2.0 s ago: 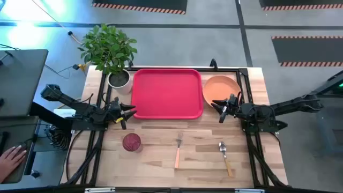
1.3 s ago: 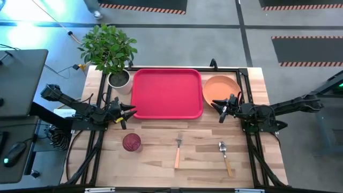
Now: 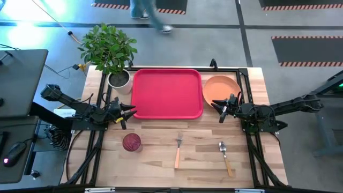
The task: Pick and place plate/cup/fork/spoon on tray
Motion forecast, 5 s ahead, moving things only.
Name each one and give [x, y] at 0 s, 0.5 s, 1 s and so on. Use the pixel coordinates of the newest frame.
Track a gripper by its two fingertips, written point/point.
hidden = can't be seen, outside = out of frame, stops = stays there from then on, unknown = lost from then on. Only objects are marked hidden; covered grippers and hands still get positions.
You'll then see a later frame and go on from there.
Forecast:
robot's left gripper: [135, 107]/[137, 111] [135, 107]/[137, 111] [136, 109]/[137, 112] [136, 107]/[136, 108] [134, 102]/[133, 104] [133, 102]/[133, 104] [133, 101]/[133, 103] stops
robot's right gripper: [211, 103]/[212, 101] [211, 103]/[212, 101] [211, 103]/[212, 101] [211, 103]/[212, 101] [218, 94]/[218, 92] [216, 94]/[217, 92] [213, 119]/[214, 119] [218, 141]/[221, 141] [224, 153]/[227, 152] [225, 159]/[229, 158] [225, 159]/[228, 158]

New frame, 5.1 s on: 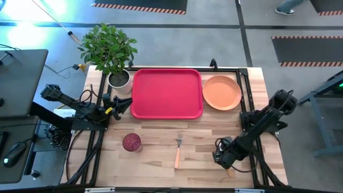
spoon with orange handle: [226, 159] [226, 159] [217, 145] [208, 132] [199, 118] [189, 96] [193, 77] [196, 87] [196, 90] [195, 94] [195, 96]
robot's left gripper: [132, 99]/[132, 101] [132, 99]/[132, 101] [132, 99]/[132, 101] [132, 99]/[132, 101] [134, 105]/[134, 108] stops
robot's right gripper: [225, 159]/[228, 158] [225, 159]/[227, 159] [224, 157]/[224, 157] [209, 141]/[210, 141] [197, 117]/[197, 117] [187, 95]/[187, 95] [193, 77]/[193, 77] [195, 87]/[196, 87] [193, 96]/[193, 96] stops

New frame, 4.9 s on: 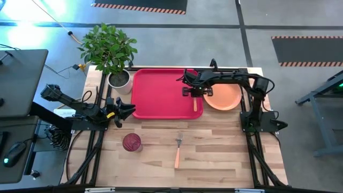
robot's left gripper: [135, 106]/[135, 110] [135, 106]/[135, 109] [135, 106]/[135, 109] [135, 106]/[135, 109] [135, 106]/[135, 109] [135, 106]/[135, 109] [132, 106]/[133, 110] [129, 113]/[129, 118] [128, 126]/[128, 130] [129, 132]/[129, 137] [131, 133]/[132, 137]
robot's right gripper: [194, 97]/[194, 97] [194, 95]/[194, 95] [194, 97]/[194, 97] [193, 97]/[196, 97] [191, 97]/[194, 97] [191, 97]/[194, 97] [191, 90]/[194, 90] [189, 91]/[192, 91] [188, 93]/[191, 93] stops

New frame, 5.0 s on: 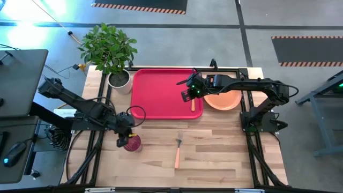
translucent purple cup: [132, 143] [136, 141] [146, 122] [150, 105] [152, 94] [153, 91] [152, 90] [151, 87] [149, 85] [148, 82] [147, 79]
robot's left gripper: [131, 133]/[132, 137] [133, 131]/[133, 131] [139, 115]/[139, 115] [141, 99]/[141, 99] [144, 88]/[144, 88] [145, 87]/[145, 87] [145, 87]/[145, 87] [144, 87]/[144, 87] [143, 84]/[143, 84] [139, 79]/[139, 79] [139, 74]/[139, 74]
robot's right gripper: [188, 95]/[191, 93] [188, 95]/[191, 94] [188, 95]/[191, 93] [188, 93]/[191, 91] [190, 88]/[193, 87] stops

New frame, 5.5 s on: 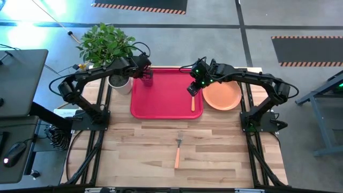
robot's left gripper: [138, 73]/[138, 73] [138, 73]/[139, 73] [139, 72]/[140, 72] [139, 72]/[140, 72] [138, 73]/[141, 73] [138, 70]/[141, 70] [138, 70]/[141, 70] [136, 67]/[139, 67] [143, 69]/[146, 69] [152, 78]/[155, 79] [159, 96]/[161, 98]
robot's right gripper: [191, 88]/[193, 85] [191, 88]/[193, 85] [191, 88]/[193, 85] [191, 88]/[193, 85] [191, 88]/[193, 86] [191, 88]/[193, 86] [191, 88]/[193, 86] [191, 88]/[193, 86] [191, 88]/[193, 86] [194, 90]/[196, 88] [198, 99]/[201, 98]

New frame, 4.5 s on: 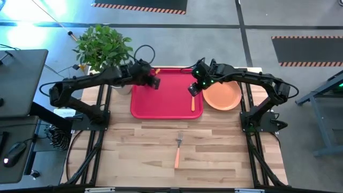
orange plate: [222, 93] [222, 93] [222, 93] [222, 93] [224, 93] [226, 92] [225, 90] [209, 77] [191, 63] [174, 78] [167, 90]
robot's left gripper: [152, 78]/[155, 79] [159, 96]/[161, 98] [157, 105]/[158, 108] [157, 107]/[158, 110] [157, 107]/[158, 110] [157, 107]/[158, 110] [155, 105]/[157, 108] [151, 99]/[152, 102] stops
robot's right gripper: [194, 90]/[196, 88] [198, 99]/[201, 98] [206, 107]/[209, 105] [213, 111]/[215, 108] [216, 110]/[218, 107] [217, 108]/[217, 108] [214, 105]/[214, 105] [198, 89]/[198, 89] [186, 81]/[186, 81] [183, 96]/[183, 96] [181, 105]/[181, 105]

